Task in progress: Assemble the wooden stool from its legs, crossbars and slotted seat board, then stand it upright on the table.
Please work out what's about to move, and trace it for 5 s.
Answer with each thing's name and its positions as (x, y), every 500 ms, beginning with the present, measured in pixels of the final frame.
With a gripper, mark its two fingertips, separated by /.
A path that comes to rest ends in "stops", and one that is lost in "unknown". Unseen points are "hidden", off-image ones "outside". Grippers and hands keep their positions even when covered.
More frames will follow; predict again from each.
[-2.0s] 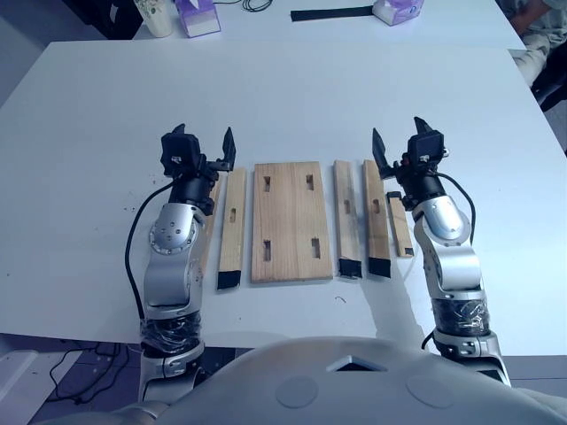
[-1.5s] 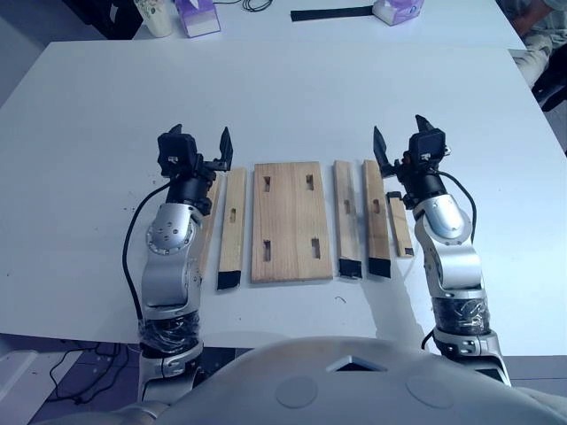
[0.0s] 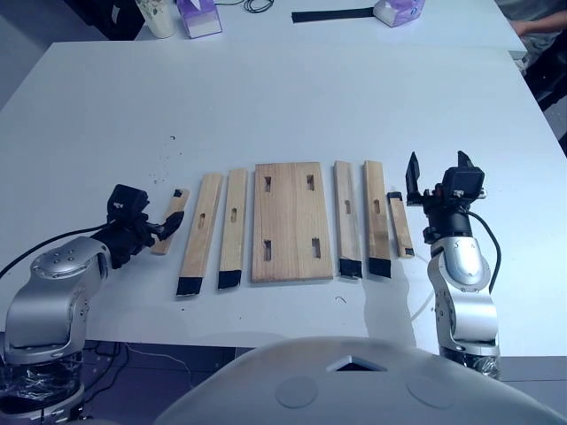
short wooden crossbar: (170, 221) (170, 221) (167, 221) (162, 208) (203, 132) (300, 62) (359, 105) (371, 134) (372, 144) (387, 158) (401, 172)
left gripper: (146, 203)/(183, 212) (148, 214)/(184, 222) (149, 222)/(176, 228) (152, 213)/(167, 216) (189, 144)/(204, 151) (276, 82)/(290, 98) (327, 123)/(339, 143) (337, 151)/(347, 172) (330, 158)/(339, 180) (303, 160)/(317, 181) (276, 161)/(295, 182)
right gripper: (414, 151)/(459, 151) (412, 153)/(457, 152) (411, 156)/(457, 154) (414, 151)/(460, 149) (399, 134)/(434, 123) (370, 127)/(378, 97) (361, 144)/(354, 104) (348, 162)/(340, 124) (349, 168)/(346, 148) (370, 176)/(369, 157) (391, 183)/(392, 166)

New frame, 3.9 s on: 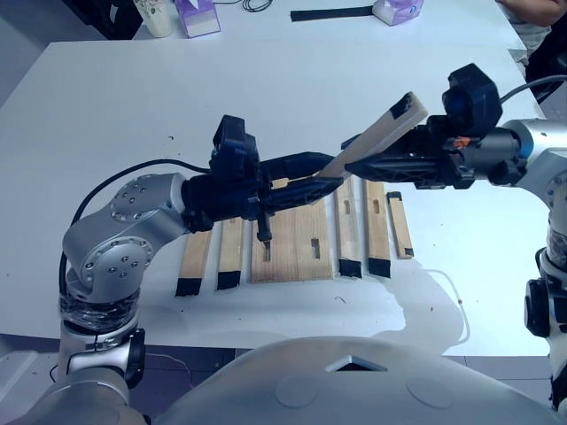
short wooden crossbar: (369, 142) (384, 155) (398, 169) (396, 189) (391, 195) (387, 193) (387, 196) (386, 187) stops
left gripper: (335, 158)/(344, 180) (308, 159)/(322, 181) (282, 161)/(299, 181) (280, 163)/(298, 183) (284, 166)/(303, 186) (287, 169)/(305, 189) (286, 171)/(304, 190) (282, 170)/(299, 189) (282, 167)/(299, 187) stops
right gripper: (345, 166)/(341, 146) (366, 174)/(364, 155) (387, 182)/(387, 164) (387, 201)/(387, 184) (381, 206)/(381, 190) (378, 205)/(377, 189) (374, 219)/(375, 201) (386, 189)/(391, 164) (383, 151)/(387, 126) (352, 116)/(359, 88) (349, 160)/(354, 133)

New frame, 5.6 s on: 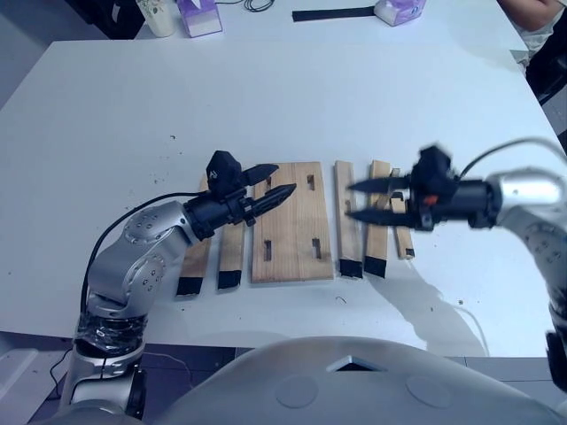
short wooden crossbar: (387, 190) (388, 189) (389, 188) (390, 187) (390, 187) (390, 175) (391, 157) (391, 138) (397, 74) (400, 8) (386, 47)
wooden leg with taped end: (377, 219) (380, 217) (382, 215) (384, 212) (384, 212) (383, 203) (380, 187) (377, 170) (363, 113) (334, 54) (284, 98)
left gripper: (279, 166)/(297, 184) (273, 171)/(291, 188) (266, 176)/(286, 192) (260, 181)/(281, 196) (262, 178)/(283, 194) (261, 173)/(282, 189) (258, 167)/(279, 183) (255, 161)/(276, 176) (275, 124)/(294, 142) (308, 78)/(322, 102) (320, 84)/(332, 119)
right gripper: (346, 213)/(347, 187) (361, 215)/(369, 191) (377, 216)/(390, 196) (393, 218)/(412, 200) (381, 228)/(406, 211) (376, 223)/(402, 208) (377, 207)/(401, 195) (377, 192)/(400, 182) (383, 152)/(402, 135) (388, 117)/(400, 89) (380, 164)/(384, 131)

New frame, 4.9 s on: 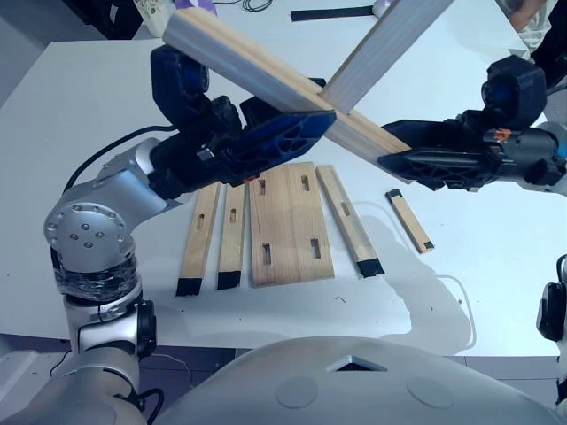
short wooden crossbar: (390, 42) (368, 68) (347, 94) (319, 141) (288, 221) (289, 223) (292, 225) (294, 227) (296, 230) (296, 217) (295, 203)
wooden leg with taped end: (288, 95) (267, 109) (247, 123) (227, 156) (218, 222) (219, 224) (222, 224) (227, 227) (233, 230) (235, 217) (235, 205)
slotted wooden seat board: (289, 224) (289, 224) (289, 224) (289, 224) (289, 224) (289, 225) (289, 224) (289, 219) (290, 214) (291, 204) (292, 196)
left gripper: (324, 81)/(337, 115) (303, 99)/(315, 132) (283, 117)/(293, 149) (260, 151)/(268, 182) (243, 211)/(246, 242) (243, 214)/(246, 245) (246, 215)/(249, 246) (251, 216)/(253, 246) (255, 218)/(258, 247) (251, 207)/(255, 238) (236, 196)/(245, 228)
right gripper: (377, 160)/(381, 127) (389, 177)/(394, 146) (401, 193)/(407, 164) (411, 210)/(418, 182) (408, 222)/(418, 194) (406, 222)/(417, 194) (403, 219)/(415, 192) (400, 218)/(412, 190) (397, 217)/(409, 189) (392, 217)/(404, 189) (390, 219)/(402, 191)

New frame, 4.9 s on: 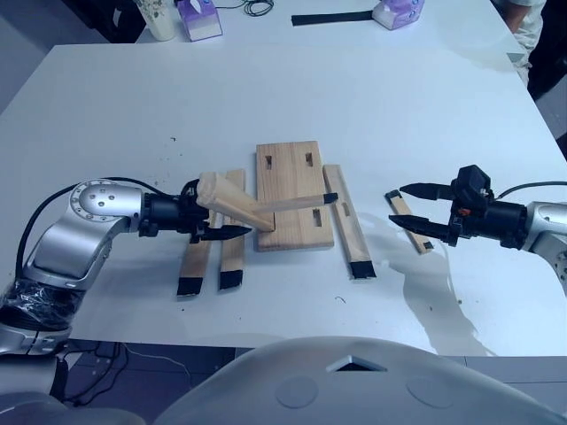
wooden leg with taped end: (200, 234) (200, 234) (200, 234) (188, 229) (186, 173) (200, 40) (267, 41) (348, 76) (410, 109) (397, 132) (385, 153)
left gripper: (245, 197)/(252, 229) (198, 193)/(217, 224) (176, 229)/(213, 240) (171, 231)/(199, 236) (177, 174)/(201, 175) (199, 29)/(224, 29) (239, 46)/(262, 59) (283, 103)/(303, 134) (317, 152)/(335, 195) (314, 165)/(329, 207) (315, 155)/(322, 194)
right gripper: (388, 217)/(400, 189) (400, 228)/(414, 201) (412, 231)/(430, 206) (409, 226)/(427, 202) (412, 204)/(429, 179) (422, 156)/(440, 129) (408, 152)/(415, 111) (390, 157)/(382, 101) (373, 163)/(355, 98) (363, 169)/(351, 122) (355, 178)/(349, 141)

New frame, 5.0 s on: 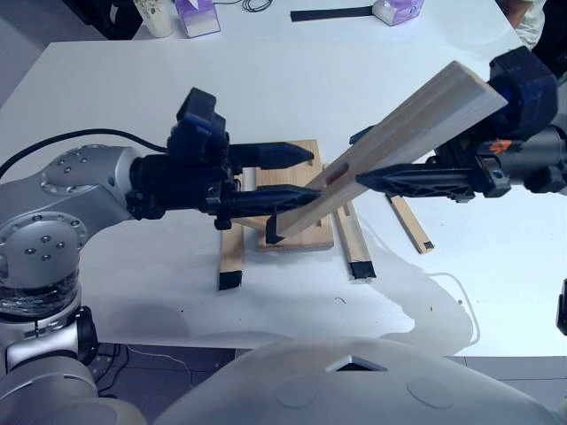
short wooden crossbar: (291, 204) (293, 203) (294, 203) (294, 203) (294, 206) (296, 212) (301, 217) (304, 219) (301, 217) (297, 216) (293, 218)
wooden leg with taped end: (233, 205) (233, 205) (233, 205) (233, 205) (233, 207) (234, 212) (238, 217) (241, 220) (239, 220) (234, 219) (230, 220)
wooden leg with taped end: (385, 153) (430, 105) (406, 144) (374, 188) (369, 194) (371, 198) (373, 202) (371, 204) (363, 204) (357, 205) (353, 205)
slotted wooden seat board: (292, 196) (292, 196) (292, 196) (292, 196) (293, 198) (295, 202) (298, 208) (299, 211) (297, 210) stops
left gripper: (315, 155)/(322, 194) (217, 102)/(235, 133) (204, 154)/(218, 185) (225, 209)/(233, 242) (233, 215)/(241, 247) (245, 216)/(253, 244) (254, 218)/(263, 243) (257, 217)/(265, 244) (256, 214)/(263, 244) (253, 211)/(259, 243) (238, 205)/(243, 246)
right gripper: (355, 178)/(349, 141) (400, 128)/(405, 91) (384, 163)/(390, 131) (357, 204)/(361, 175) (354, 211)/(356, 181) (356, 217)/(354, 186) (358, 221)/(354, 191) (358, 222)/(352, 193) (350, 223)/(345, 194) (343, 223)/(338, 195) (340, 224)/(335, 197)

